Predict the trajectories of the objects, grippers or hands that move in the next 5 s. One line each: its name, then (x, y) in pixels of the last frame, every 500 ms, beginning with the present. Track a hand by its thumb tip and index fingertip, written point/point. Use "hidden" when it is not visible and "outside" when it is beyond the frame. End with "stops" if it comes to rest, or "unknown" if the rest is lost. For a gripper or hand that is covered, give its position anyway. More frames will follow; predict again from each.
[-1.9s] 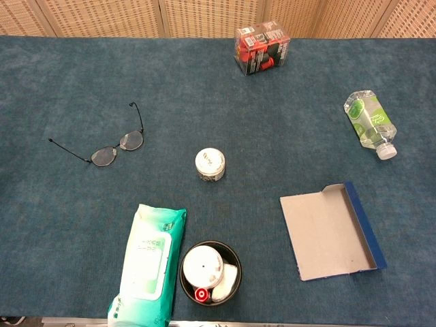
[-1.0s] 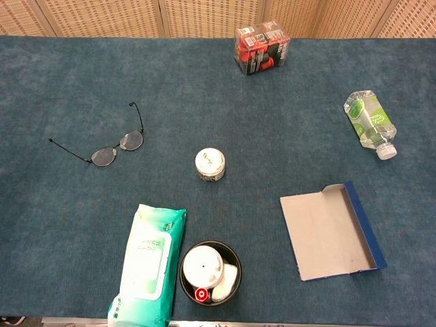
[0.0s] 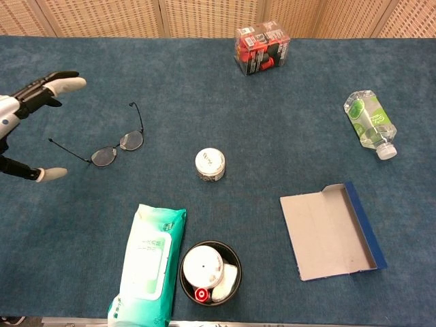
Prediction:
left robot hand: (65, 172)/(84, 82) (97, 161)/(119, 78) (100, 153)/(118, 76) (90, 144)/(103, 69) (75, 136)/(85, 63) (67, 138)/(76, 63) (46, 140)/(56, 70) (46, 121)/(58, 64) (72, 121)/(85, 63) (110, 133)/(128, 80) (116, 138)/(134, 89)

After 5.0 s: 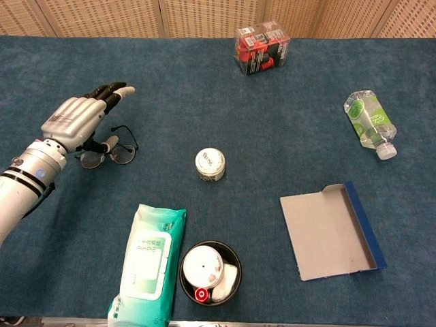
left robot hand: (116, 138)/(134, 89) (116, 144)/(134, 98) (76, 120)/(89, 59) (65, 109)/(78, 38) (115, 116)/(137, 45) (146, 116)/(169, 47) (153, 119)/(176, 57) (138, 110)/(160, 57) (127, 117)/(147, 67) (119, 121)/(138, 74) (119, 123)/(140, 81)

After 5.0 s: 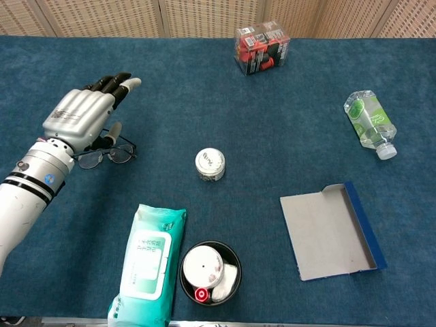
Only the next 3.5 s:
left robot hand: (119, 123)/(140, 81) (112, 109)/(134, 63) (104, 117)/(125, 75) (99, 126)/(119, 86) (99, 134)/(120, 97) (102, 141)/(123, 106) (99, 129)/(118, 90) outside

